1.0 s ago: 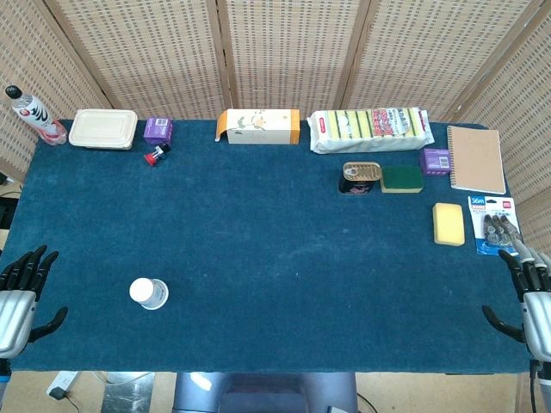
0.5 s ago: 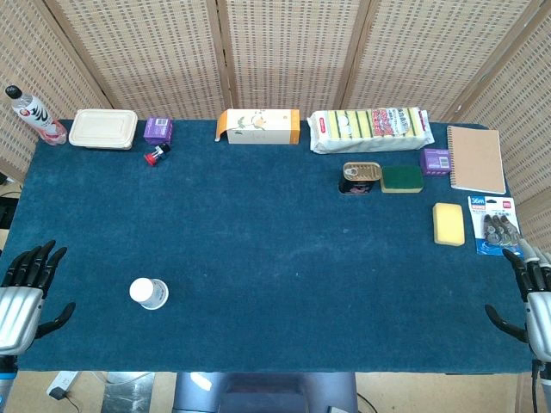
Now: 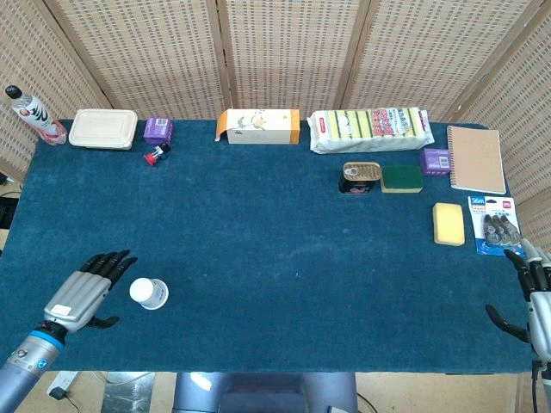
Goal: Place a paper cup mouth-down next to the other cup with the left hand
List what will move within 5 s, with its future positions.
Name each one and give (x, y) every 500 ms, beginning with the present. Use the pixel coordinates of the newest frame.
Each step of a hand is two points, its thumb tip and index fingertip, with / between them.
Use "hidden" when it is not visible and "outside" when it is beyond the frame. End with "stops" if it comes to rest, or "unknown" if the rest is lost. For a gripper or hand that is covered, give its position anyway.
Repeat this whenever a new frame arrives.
white paper cup: (148, 293) (148, 293) (148, 293) (148, 291) (147, 289) (146, 272) (172, 276) (183, 286) (185, 287) stops
left hand: (118, 318)/(137, 258) (135, 313)/(155, 262) (140, 309)/(156, 271) (139, 305)/(152, 274) (139, 301)/(149, 274) (134, 287)/(144, 257) (158, 290)/(170, 261) (171, 297)/(183, 270) (176, 296)/(187, 271) (177, 298)/(189, 267) (179, 296)/(196, 243)

